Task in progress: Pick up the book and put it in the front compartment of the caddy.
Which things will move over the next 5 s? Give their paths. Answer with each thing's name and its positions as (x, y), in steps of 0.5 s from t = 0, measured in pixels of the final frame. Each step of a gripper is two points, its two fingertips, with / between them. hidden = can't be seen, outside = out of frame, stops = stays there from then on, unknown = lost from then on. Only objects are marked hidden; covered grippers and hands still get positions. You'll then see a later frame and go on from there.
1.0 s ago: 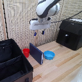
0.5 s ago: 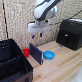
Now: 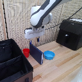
dark blue book: (36, 54) (36, 54) (36, 54) (36, 54) (36, 52) (37, 48) (40, 39) (43, 33) (44, 31) (45, 29) (41, 29)
gripper: (38, 41)/(32, 43) (38, 46)/(31, 48) (39, 49)/(33, 51) (39, 50)/(34, 52) (36, 51)/(34, 51) (37, 45)/(35, 45) (40, 36)/(38, 36) (43, 29)/(41, 29) (46, 26)/(44, 26) (47, 25)/(45, 25) (45, 26)/(43, 25)

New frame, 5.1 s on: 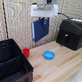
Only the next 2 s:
dark blue book: (41, 29) (34, 30) (26, 35) (17, 43) (10, 51)
gripper: (44, 26)/(42, 25) (37, 26)/(35, 26) (31, 30)/(29, 29) (23, 37)/(21, 36) (16, 43)/(14, 42)

